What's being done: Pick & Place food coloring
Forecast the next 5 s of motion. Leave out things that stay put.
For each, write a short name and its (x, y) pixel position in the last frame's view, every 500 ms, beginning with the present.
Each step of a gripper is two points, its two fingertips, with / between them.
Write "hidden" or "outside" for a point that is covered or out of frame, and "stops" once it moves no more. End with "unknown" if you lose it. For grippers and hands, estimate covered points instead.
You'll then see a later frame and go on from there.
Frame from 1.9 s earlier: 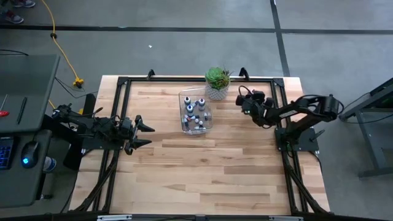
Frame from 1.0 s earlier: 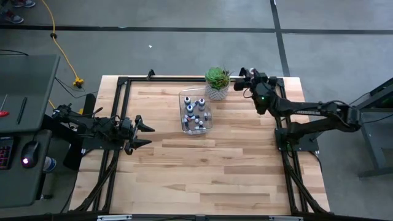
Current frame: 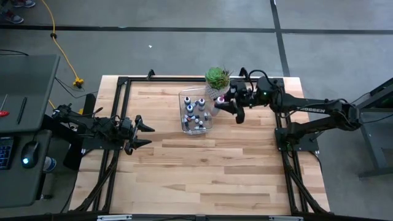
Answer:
red food coloring bottle: (217, 106) (211, 108) (204, 110) (199, 110) (199, 109) (199, 109) (199, 109) (197, 108) (195, 107) (194, 105) (193, 103)
robot's right gripper: (213, 104)/(213, 99) (205, 119)/(205, 115) (197, 110)/(199, 106) (195, 107)/(198, 104) (195, 105)/(199, 102) (195, 106)/(198, 103) (195, 105)/(199, 102) (194, 105)/(198, 101) (191, 105)/(195, 102) stops

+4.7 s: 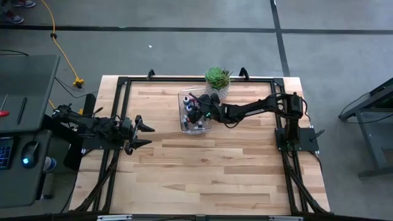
robot's right gripper: (191, 106)/(196, 102) (191, 104)/(197, 99) (191, 100)/(197, 94) (192, 104)/(196, 98) (216, 120)/(216, 119) (235, 127)/(235, 127) (245, 124)/(245, 124) (251, 123)/(251, 123) (249, 127)/(249, 127) (246, 129)/(246, 129) (245, 125)/(245, 125)

